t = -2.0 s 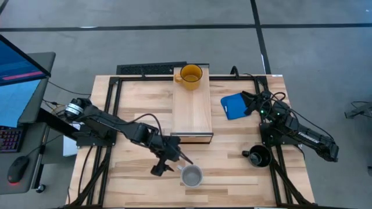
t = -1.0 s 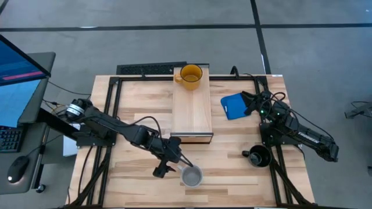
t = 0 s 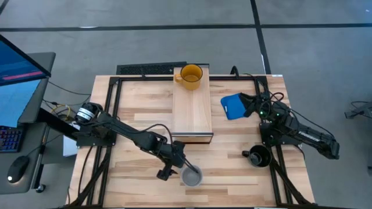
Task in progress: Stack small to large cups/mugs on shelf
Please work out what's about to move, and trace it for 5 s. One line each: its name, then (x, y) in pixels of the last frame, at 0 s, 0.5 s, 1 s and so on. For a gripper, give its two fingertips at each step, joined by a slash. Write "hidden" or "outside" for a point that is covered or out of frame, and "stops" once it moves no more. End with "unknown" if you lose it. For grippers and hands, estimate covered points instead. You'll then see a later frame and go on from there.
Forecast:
light gray mug: (191, 176) (191, 176) (191, 176) (191, 175) (193, 173) (193, 171) (193, 170) (196, 165) (202, 153) (204, 130) (198, 102)
robot's left gripper: (182, 163)/(178, 173) (183, 161)/(179, 171) (185, 164)/(181, 174) (184, 166)/(182, 171) (183, 168)/(183, 170) (184, 169)/(183, 170) (183, 168)/(182, 169) (184, 161)/(183, 162) (189, 152)/(189, 154) (193, 128)/(192, 130) (184, 100)/(184, 102)

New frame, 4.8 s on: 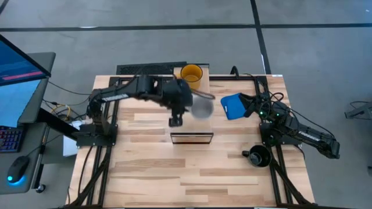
light gray mug: (201, 107) (193, 94) (193, 96) (191, 95) stops
robot's left gripper: (188, 108)/(188, 110) (182, 95)/(182, 96) (183, 95)/(183, 97) (181, 95)/(181, 96) (179, 95)/(180, 98) (178, 95)/(178, 97) (178, 95)/(178, 98) (178, 95)/(178, 98) (178, 93)/(179, 99) stops

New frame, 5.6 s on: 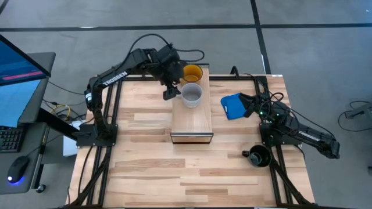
robot's left gripper: (180, 84)/(180, 94) (175, 70)/(175, 82) (159, 70)/(159, 84) (162, 84)/(161, 99) (155, 95)/(154, 108) (157, 107)/(156, 119) (157, 113)/(156, 124) (153, 118)/(152, 129) (153, 119)/(151, 129) stops
robot's right gripper: (239, 96)/(240, 94) (239, 96)/(240, 94) (239, 96)/(240, 94) (239, 96)/(240, 94) (238, 97)/(239, 95) (238, 97)/(239, 95) (238, 98)/(239, 96) (237, 99)/(238, 96) (246, 104)/(247, 100) (254, 117)/(255, 114) (257, 133)/(258, 129)

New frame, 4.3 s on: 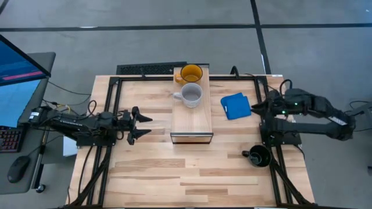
robot's right gripper: (250, 111)/(251, 107) (256, 128)/(258, 125) (264, 142)/(266, 138) (265, 145)/(267, 141) (266, 146)/(268, 142) (265, 149)/(269, 142) (263, 151)/(267, 144) (261, 152)/(266, 145) (267, 154)/(274, 151) (268, 157)/(276, 155) (268, 158)/(275, 156)

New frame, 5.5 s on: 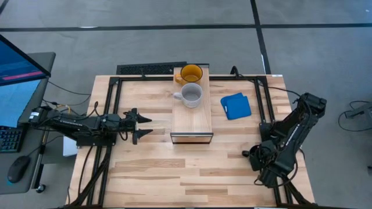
black mug: (259, 156) (254, 156) (250, 155) (247, 155) (244, 156) (239, 151) (237, 140) (235, 127) (216, 117) (199, 113) (197, 117)
robot's right gripper: (264, 161)/(272, 159) (259, 158)/(267, 156) (253, 158)/(259, 157) (254, 156)/(256, 156) (252, 156)/(253, 155) (245, 151)/(246, 150) (244, 138)/(245, 137) (239, 124)/(240, 123) (219, 114)/(220, 114) (204, 112)/(205, 112) (205, 119)/(206, 118)

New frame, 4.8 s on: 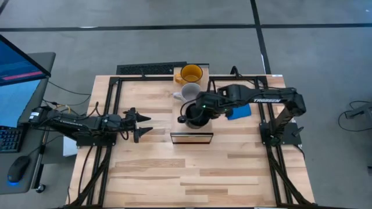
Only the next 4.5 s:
black mug: (196, 116) (198, 118) (196, 117) (196, 117) (194, 118) (194, 119) (193, 120) stops
robot's right gripper: (203, 117)/(204, 116) (206, 119)/(207, 119) (205, 119)/(206, 119) (205, 119)/(206, 119) (203, 120)/(204, 120) (201, 121)/(205, 121) (199, 122)/(203, 121) stops

